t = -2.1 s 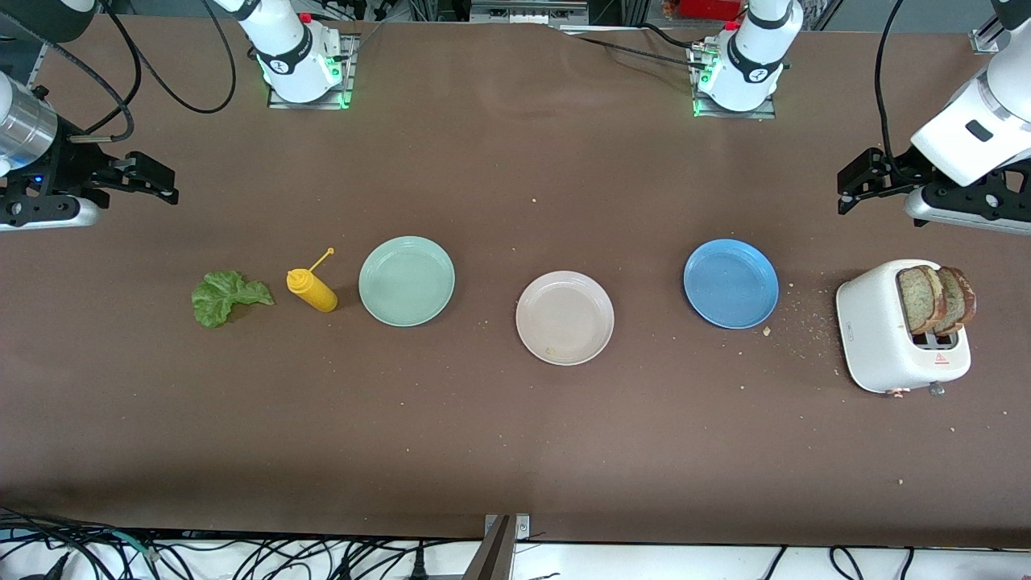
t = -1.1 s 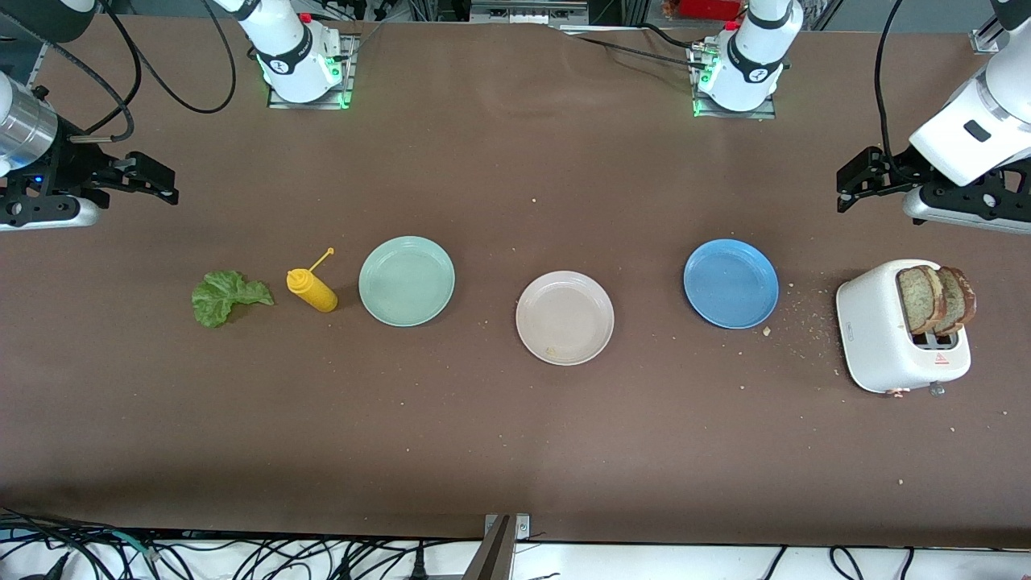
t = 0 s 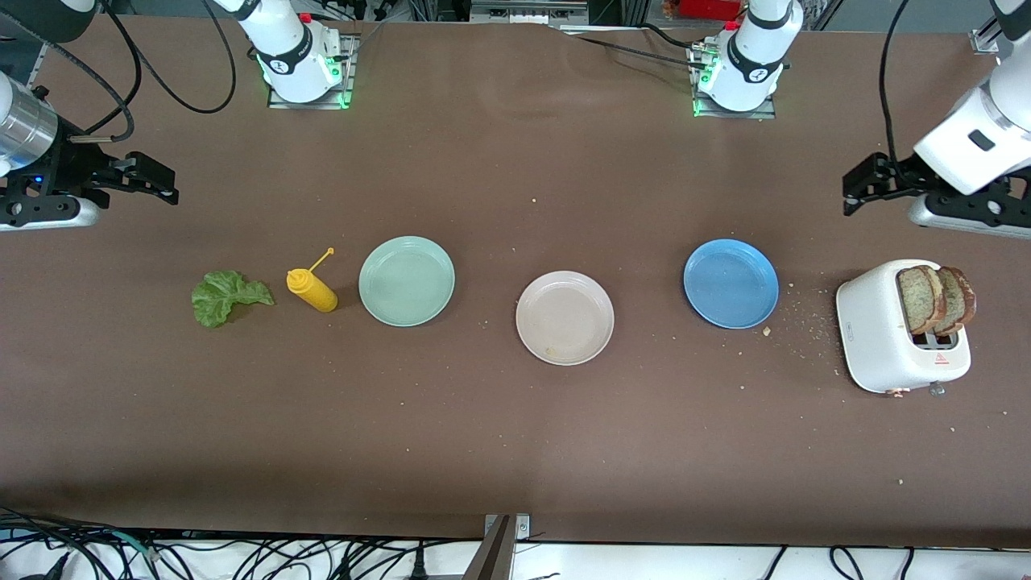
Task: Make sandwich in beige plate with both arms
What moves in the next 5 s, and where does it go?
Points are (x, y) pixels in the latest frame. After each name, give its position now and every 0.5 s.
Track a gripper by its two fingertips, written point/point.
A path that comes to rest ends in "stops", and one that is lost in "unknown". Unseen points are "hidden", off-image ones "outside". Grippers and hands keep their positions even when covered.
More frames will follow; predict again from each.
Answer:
light brown bread slice: (920, 301) (920, 301) (920, 301) (920, 301) (920, 300) (920, 291) (914, 265) (803, 271) (692, 277) (606, 277) (567, 293)
robot's left gripper: (848, 209)/(917, 219) (906, 287)/(977, 295) (916, 332)/(979, 338) (899, 313)/(955, 318) (910, 301)/(926, 302) (926, 291)/(932, 291) (933, 257)/(940, 258) (868, 242)/(874, 244) (704, 267)/(709, 270) (594, 272)/(598, 273) (576, 297)/(579, 298)

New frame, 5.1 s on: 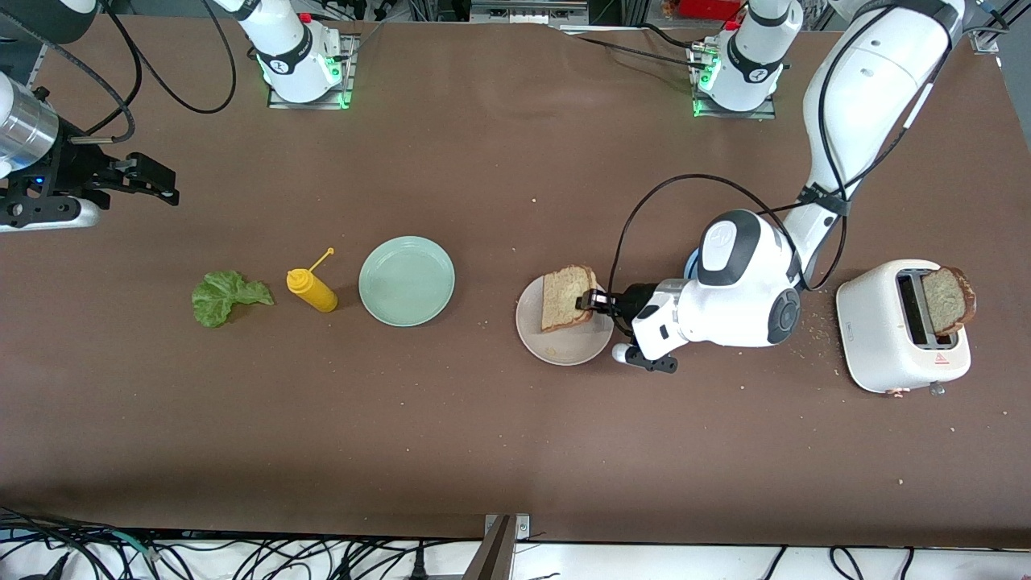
light brown bread slice: (567, 298) (565, 313) (563, 318) stops
robot's left gripper: (577, 302)/(580, 303) (576, 318)/(579, 319) (572, 322)/(578, 325) (570, 324)/(593, 337) (585, 326)/(614, 348) (599, 326)/(632, 351) (669, 309)/(709, 335) (742, 263)/(792, 290) (802, 254)/(864, 278) (843, 250)/(910, 272) (850, 241)/(919, 263)

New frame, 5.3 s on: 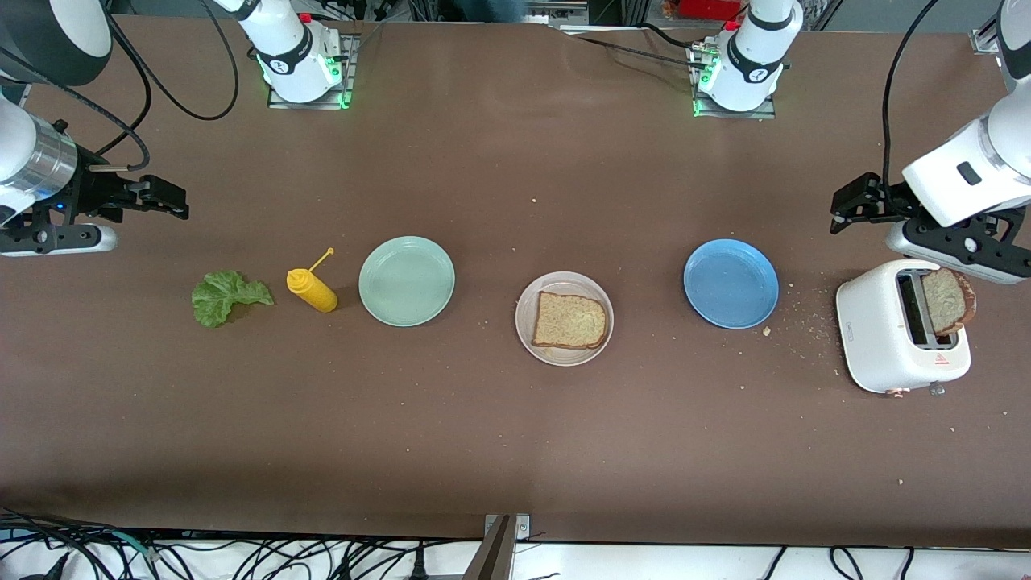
robot's left gripper: (836, 228)/(903, 249) (841, 211)/(911, 227) (864, 205)/(937, 218) (859, 203)/(931, 217) (849, 198)/(920, 213) (827, 194)/(895, 213) (833, 208)/(901, 226) (862, 215)/(935, 232) (843, 228)/(912, 243) (835, 245)/(901, 258) (836, 235)/(903, 248)
robot's right gripper: (122, 216)/(183, 213) (126, 230)/(186, 224) (143, 255)/(188, 226) (199, 277)/(208, 234) (257, 289)/(251, 245) (283, 303)/(275, 260) (304, 307)/(294, 264) (312, 305)/(302, 265) (314, 293)/(311, 279) (300, 304)/(298, 299) (307, 308)/(306, 305)

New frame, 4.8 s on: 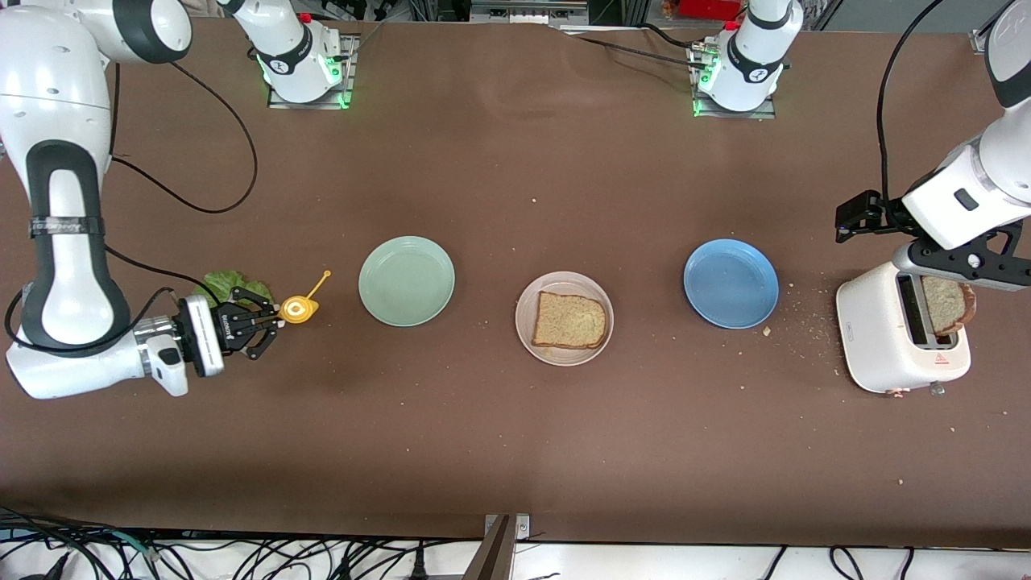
yellow mustard bottle: (298, 308) (338, 291) (383, 265) (409, 251) (449, 244) (462, 246) (480, 242) (475, 246) (469, 249) (440, 253) (404, 260)
robot's right gripper: (297, 311)/(297, 309) (327, 294)/(327, 291) (377, 266)/(378, 264) (417, 252)/(417, 249) (454, 246)/(454, 243) (466, 248)/(466, 246) (486, 243)/(485, 242) (485, 248)/(484, 247) (474, 252)/(474, 250) (451, 248)/(452, 245) (407, 265)/(408, 262)

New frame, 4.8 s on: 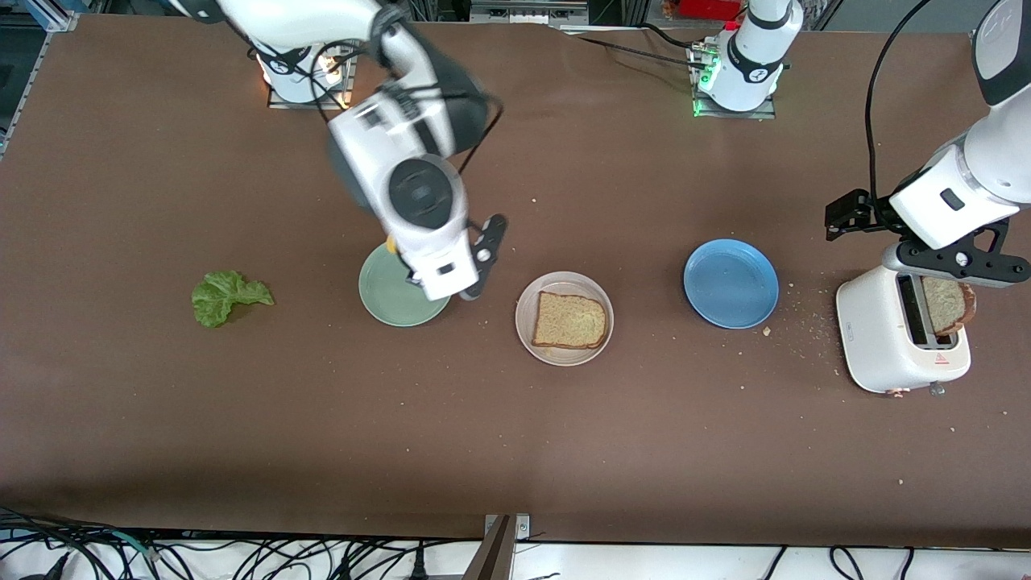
yellow mustard bottle: (424, 255) (382, 265) (340, 270) (325, 266) (319, 272) stops
robot's right gripper: (430, 256)/(431, 254) (377, 268)/(377, 266) (334, 275)/(333, 272) (326, 269)/(325, 267) (318, 275)/(317, 273) (321, 282)/(320, 280) (324, 288)/(320, 278) (277, 321)/(263, 279) (173, 328)/(186, 280) (163, 323)/(202, 291) (194, 306)/(237, 287)

